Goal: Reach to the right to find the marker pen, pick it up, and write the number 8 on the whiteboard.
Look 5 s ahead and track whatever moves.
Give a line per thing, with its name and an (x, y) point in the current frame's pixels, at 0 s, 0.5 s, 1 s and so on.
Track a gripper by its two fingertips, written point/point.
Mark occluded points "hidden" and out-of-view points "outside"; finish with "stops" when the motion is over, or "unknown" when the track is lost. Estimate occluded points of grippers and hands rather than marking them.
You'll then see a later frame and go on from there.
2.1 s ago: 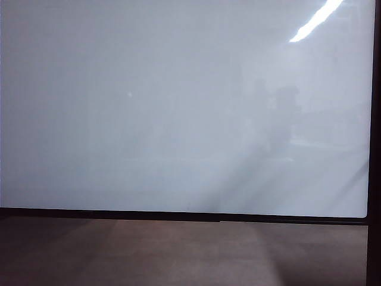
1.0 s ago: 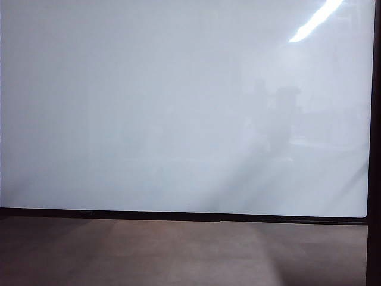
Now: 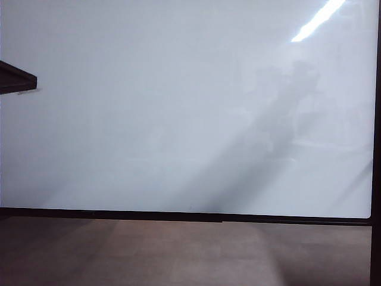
left gripper: (36, 77)/(36, 88) (36, 77)/(36, 88) (36, 77)/(36, 88) (36, 77)/(36, 88) (36, 78)/(36, 88) (36, 78)/(36, 88) (36, 78)/(36, 88) (32, 80)/(32, 90) (22, 74)/(22, 84) (19, 59)/(19, 69) outside

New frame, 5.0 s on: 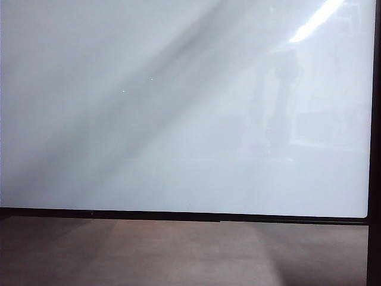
marker pen: hidden hidden hidden hidden hidden (250, 21) (260, 23) (278, 21) (296, 14) hidden hidden
right gripper: outside outside outside outside outside (244, 18)/(254, 24) (253, 20)/(264, 26) (270, 18)/(282, 24) (289, 11)/(301, 17) outside outside

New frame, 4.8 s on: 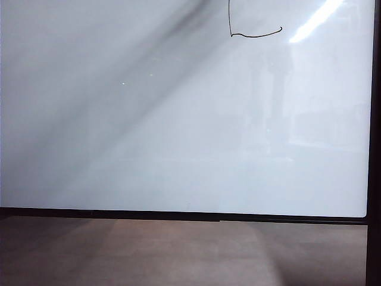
marker pen: hidden hidden hidden hidden (294, 5) hidden hidden (243, 0) hidden (236, 0) (239, 0)

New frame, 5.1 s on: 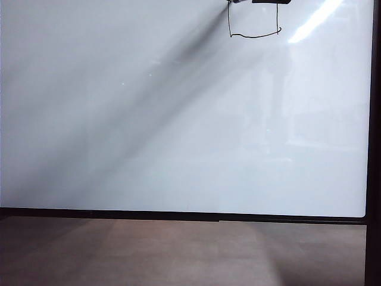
marker pen: (239, 0) hidden (287, 1) hidden hidden hidden hidden hidden hidden hidden hidden

